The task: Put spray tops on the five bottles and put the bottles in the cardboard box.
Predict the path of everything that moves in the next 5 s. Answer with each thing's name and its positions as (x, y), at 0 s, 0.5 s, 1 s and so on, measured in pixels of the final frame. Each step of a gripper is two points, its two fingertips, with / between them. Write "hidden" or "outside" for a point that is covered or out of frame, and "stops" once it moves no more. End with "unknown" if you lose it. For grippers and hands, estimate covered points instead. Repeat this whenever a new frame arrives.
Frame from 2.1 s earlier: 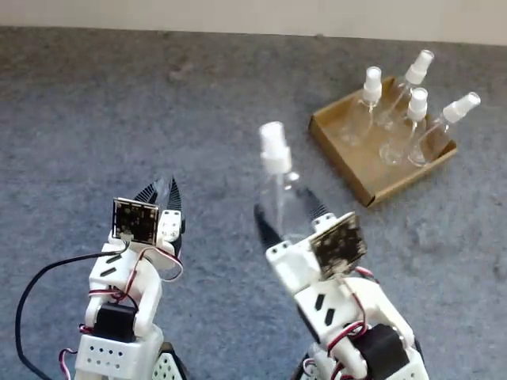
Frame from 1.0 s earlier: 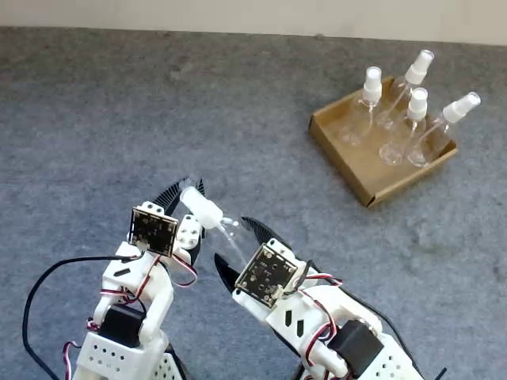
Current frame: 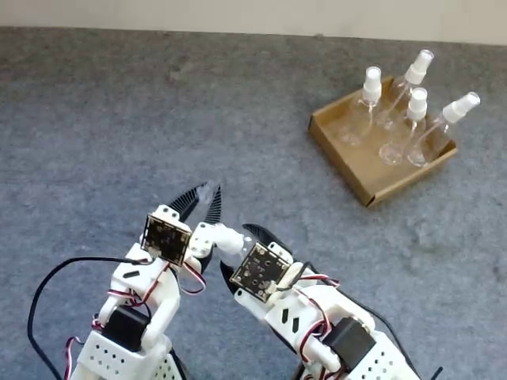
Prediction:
clear spray bottle: (240, 249) (287, 219) (361, 182) (379, 178) (390, 165) (396, 155) (394, 150) (396, 141) (399, 140) (403, 140) (397, 139)
small clear plastic cap: (207, 192) (210, 193) (196, 189) (197, 192) stops
left gripper: (203, 184)/(219, 185) (207, 186)/(223, 188) (193, 181)/(208, 182) (193, 185)/(208, 185) stops
right gripper: (220, 260)/(242, 225) (267, 227)/(299, 199) (337, 175)/(381, 163) (355, 163)/(400, 163) (370, 151)/(410, 156) (379, 144)/(416, 153) (377, 143)/(413, 152) (378, 137)/(414, 146) (381, 132)/(416, 143) (385, 130)/(421, 143) (379, 128)/(416, 141)

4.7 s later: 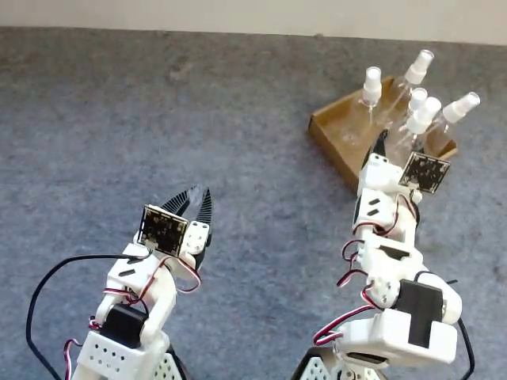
clear spray bottle: (405, 140) (392, 138) (380, 136) (345, 143) (304, 154) (261, 193) (218, 233) (225, 249) (226, 249) (257, 227) (296, 202)
small clear plastic cap: (197, 195) (197, 195) (197, 195) (187, 191) (174, 185) (173, 182) (173, 180) (199, 188) (200, 190) (196, 191) (195, 192)
left gripper: (193, 188)/(208, 188) (193, 188)/(208, 188) (193, 188)/(208, 188) (182, 184)/(198, 183) (168, 180)/(185, 177) (168, 177)/(185, 174) (167, 173)/(184, 172) (195, 180)/(211, 181) (196, 182)/(212, 183) (192, 184)/(209, 184) (191, 185)/(208, 185)
right gripper: (387, 130)/(422, 143) (374, 126)/(411, 139) (361, 123)/(400, 135) (321, 137)/(364, 142) (276, 156)/(322, 152) (240, 204)/(277, 185) (205, 252)/(232, 218) (210, 260)/(238, 225) (211, 260)/(239, 225) (239, 236)/(274, 209) (277, 207)/(315, 189)

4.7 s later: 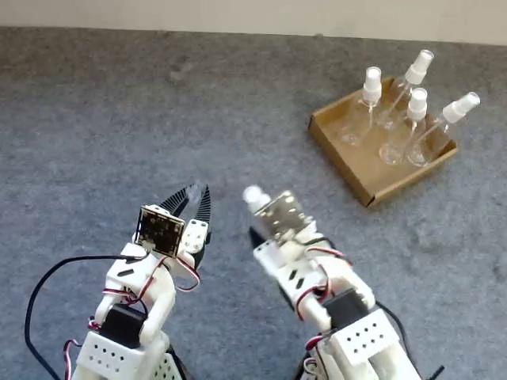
clear spray bottle: (270, 218) (313, 191) (357, 164) (384, 149) (387, 151) (390, 153) (392, 156) stops
right gripper: (250, 227)/(288, 203) (295, 194)/(333, 180) (339, 161)/(379, 157) (366, 142)/(407, 145) (369, 144)/(408, 149) (372, 146)/(409, 154) (372, 150)/(409, 157) (374, 150)/(410, 156) (377, 144)/(412, 151) (373, 143)/(400, 148) (358, 151)/(372, 152)

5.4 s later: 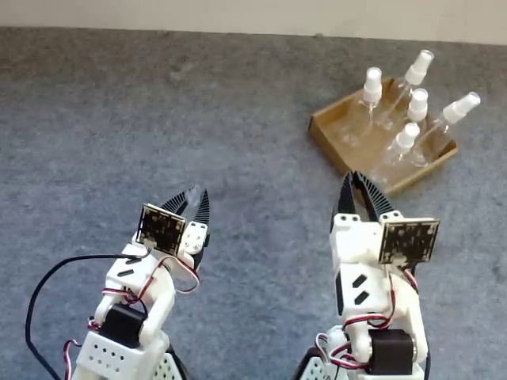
small clear plastic cap: (194, 196) (194, 196) (194, 197) (194, 202) (153, 200) hidden hidden hidden hidden hidden hidden
left gripper: (190, 188)/(206, 188) (190, 188)/(206, 188) (190, 190)/(206, 189) (188, 197)/(205, 195) (144, 197)/(163, 193) (128, 222)/(145, 220) (131, 256)/(147, 256) (143, 267)/(160, 269) stops
right gripper: (349, 171)/(356, 171) (340, 191)/(345, 192) (327, 221)/(333, 221) (324, 259)/(329, 259) (323, 266)/(329, 266) stops

